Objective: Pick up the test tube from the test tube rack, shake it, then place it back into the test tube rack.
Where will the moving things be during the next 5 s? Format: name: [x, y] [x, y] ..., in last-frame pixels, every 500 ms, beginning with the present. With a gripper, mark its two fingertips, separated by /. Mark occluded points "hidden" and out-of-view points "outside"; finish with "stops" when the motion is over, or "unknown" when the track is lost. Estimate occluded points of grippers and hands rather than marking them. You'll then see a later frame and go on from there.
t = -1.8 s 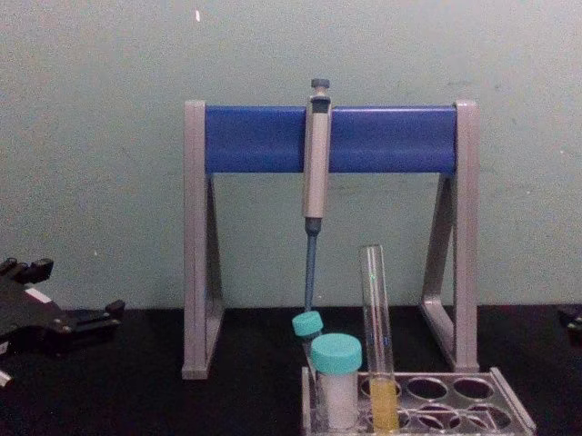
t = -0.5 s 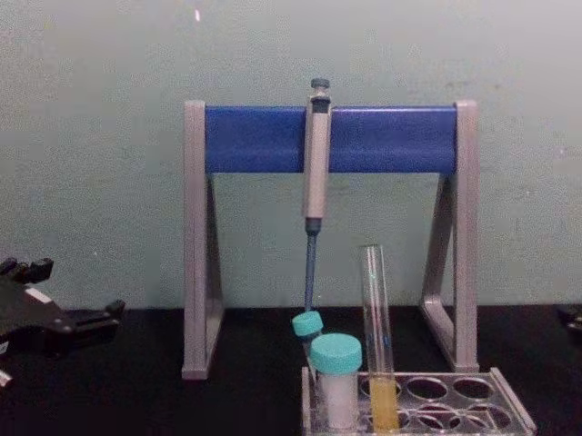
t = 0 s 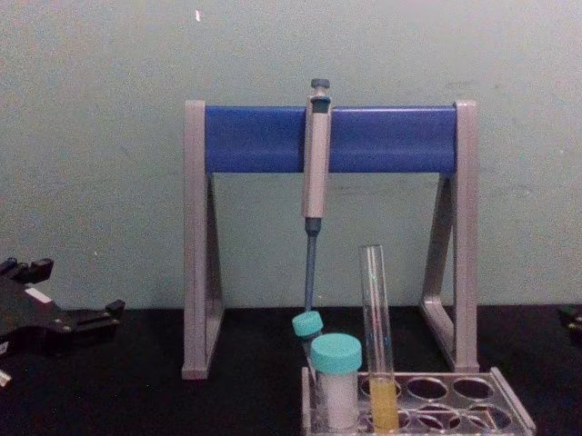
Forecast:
robot's right gripper: [566, 312]/outside [566, 312]/outside [566, 312]/outside [566, 314]/outside [535, 326]/outside [474, 342]/[539, 303] [411, 337]/[474, 298] [367, 320]/[430, 283] [347, 318]/[409, 284] [340, 327]/[402, 295] [338, 326]/[400, 294]

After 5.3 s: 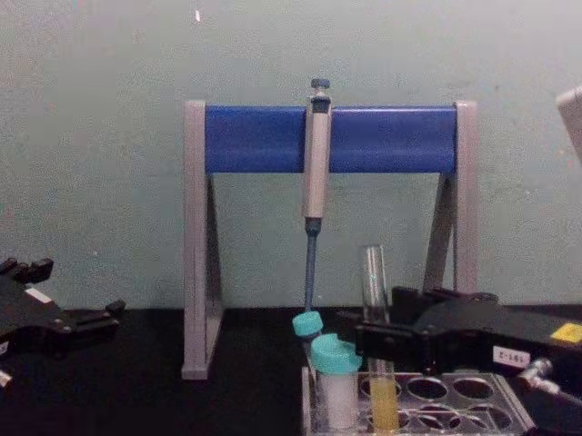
glass test tube with yellow liquid: [379, 346] [381, 345] [383, 344] [383, 344] [385, 338] [392, 315] [400, 292] [405, 253] [413, 223] [427, 220] [459, 227]
robot's right gripper: [341, 324]/[397, 295] [356, 316]/[384, 301] [365, 312]/[380, 305] [365, 313]/[380, 305] [368, 304]/[383, 297] [378, 295]/[393, 289] [388, 245]/[403, 239] [392, 193]/[408, 188] [403, 172]/[418, 167] [410, 168]/[425, 164] [460, 175]/[475, 170]

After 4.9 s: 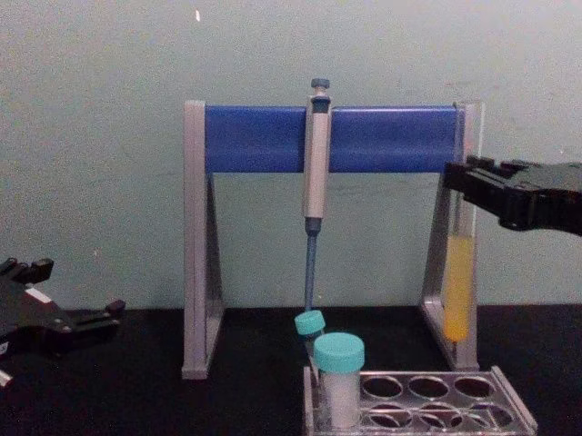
glass test tube with yellow liquid: [463, 222] [443, 246] [406, 227] [427, 221] [460, 235] [447, 252] [418, 239] [432, 225] [438, 223] [477, 224] [474, 258]
robot's right gripper: [451, 171]/[466, 166] [433, 191]/[449, 186] [395, 175]/[410, 171] [419, 170]/[434, 166] [462, 180]/[478, 176] [436, 203]/[451, 198] [402, 181]/[417, 177] [423, 174]/[439, 170] [429, 171]/[445, 167] [467, 173]/[482, 169] [463, 201]/[478, 196]

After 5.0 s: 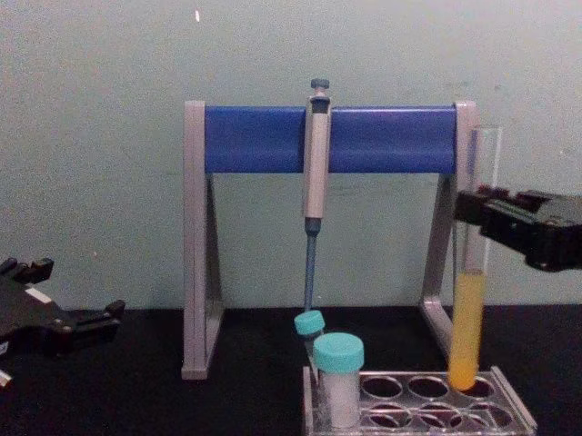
glass test tube with yellow liquid: [474, 258] [430, 242] [424, 229] [433, 226] [436, 227] [433, 234] [419, 255] [406, 279] [400, 297] [396, 318] [392, 331]
robot's right gripper: [463, 201]/[478, 196] [403, 191]/[418, 186] [419, 176]/[434, 172] [423, 174]/[438, 170] [427, 176]/[442, 172] [424, 181]/[439, 176] [408, 199]/[421, 194] [395, 222]/[407, 216] [388, 237]/[400, 231] [383, 265]/[396, 259] [379, 287]/[392, 281]

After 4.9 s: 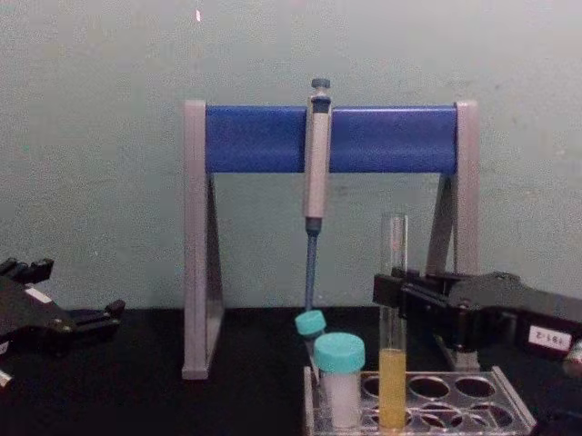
glass test tube with yellow liquid: [393, 329] [389, 340] [389, 345] [385, 345] [381, 346] stops
robot's right gripper: [380, 284]/[393, 277] [376, 305]/[388, 298] [375, 316]/[388, 309] [376, 316]/[389, 309] [360, 323]/[397, 304] [353, 329]/[407, 300] [353, 312]/[407, 284] [409, 168]/[474, 147] [515, 215]/outside [526, 328]/outside [523, 366]/outside

